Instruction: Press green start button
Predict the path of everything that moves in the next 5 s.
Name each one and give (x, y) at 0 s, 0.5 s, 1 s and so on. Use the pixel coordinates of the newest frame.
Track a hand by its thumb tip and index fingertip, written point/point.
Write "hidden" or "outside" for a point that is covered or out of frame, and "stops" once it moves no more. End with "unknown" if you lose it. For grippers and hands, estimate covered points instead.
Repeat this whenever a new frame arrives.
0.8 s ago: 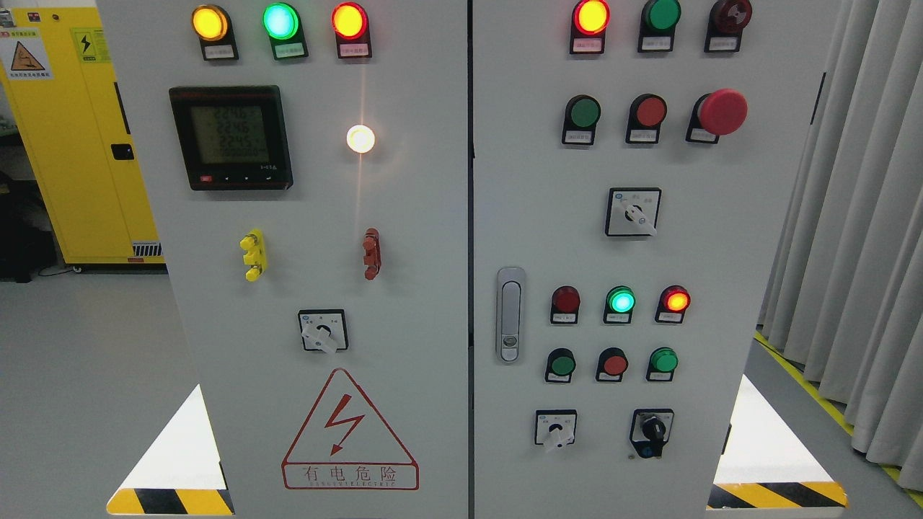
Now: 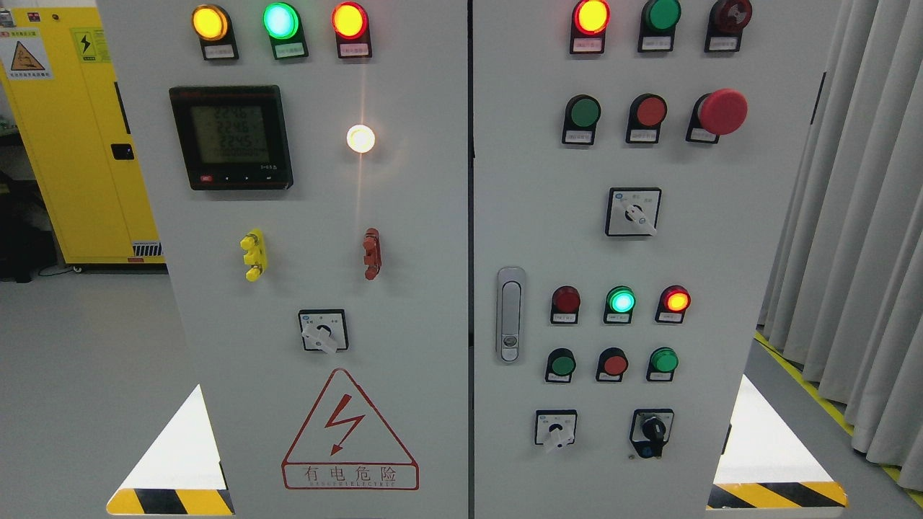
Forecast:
robot hand: outside outside outside outside outside outside (567, 490)/(558, 394) (567, 475)/(558, 381) (570, 461)/(565, 370) stops

